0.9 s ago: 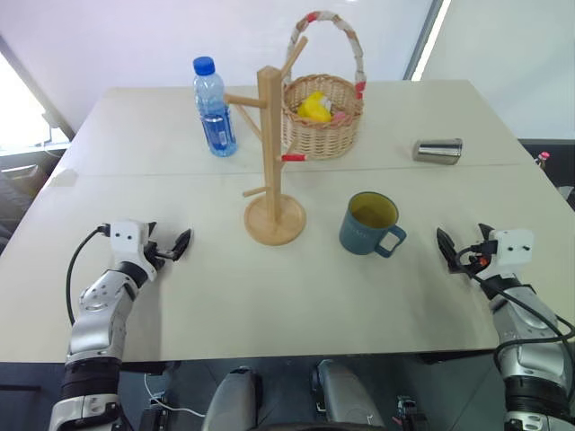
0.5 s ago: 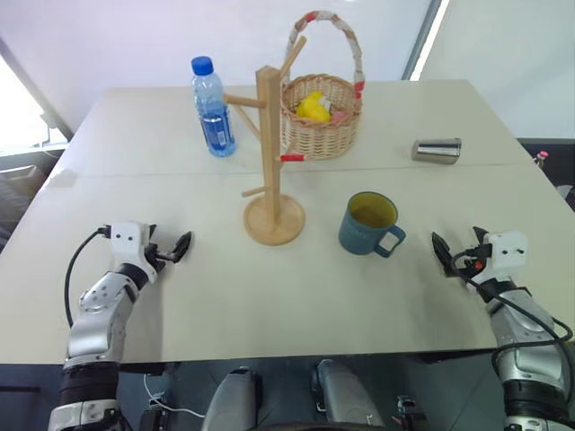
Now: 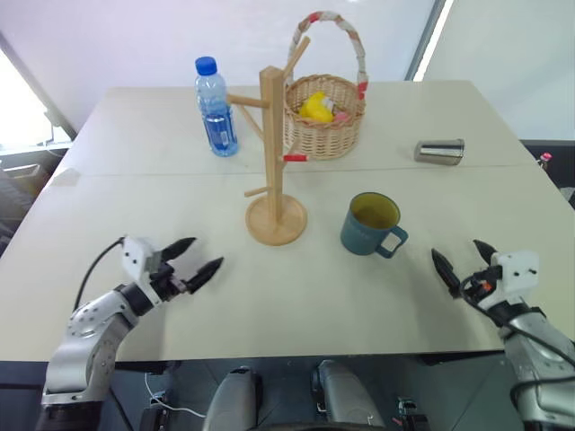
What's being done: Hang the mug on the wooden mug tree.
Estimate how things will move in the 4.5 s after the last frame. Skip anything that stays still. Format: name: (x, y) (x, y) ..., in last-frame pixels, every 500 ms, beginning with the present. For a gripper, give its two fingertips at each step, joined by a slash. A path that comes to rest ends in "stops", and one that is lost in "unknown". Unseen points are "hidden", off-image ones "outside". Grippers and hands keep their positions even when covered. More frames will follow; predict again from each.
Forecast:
blue mug with yellow interior: (371, 224) (371, 224) (372, 223) (376, 225) (346, 244) (314, 220) (298, 191) (287, 189) (289, 193) (289, 194)
left gripper: (197, 238)/(224, 257) (277, 251)/(295, 289) (285, 253)/(303, 292) (289, 253)/(307, 293) (271, 244)/(291, 280) (241, 220)/(264, 254) (230, 204)/(254, 239) (228, 199)/(254, 234) (223, 198)/(249, 231) (212, 200)/(241, 227)
right gripper: (431, 249)/(473, 240) (379, 257)/(418, 242) (388, 246)/(428, 237) (396, 235)/(416, 231) (367, 229)/(372, 225) (335, 188)/(338, 181) (312, 155)/(315, 149) (298, 156)/(301, 149) (328, 156)/(341, 131) (363, 169)/(385, 140)

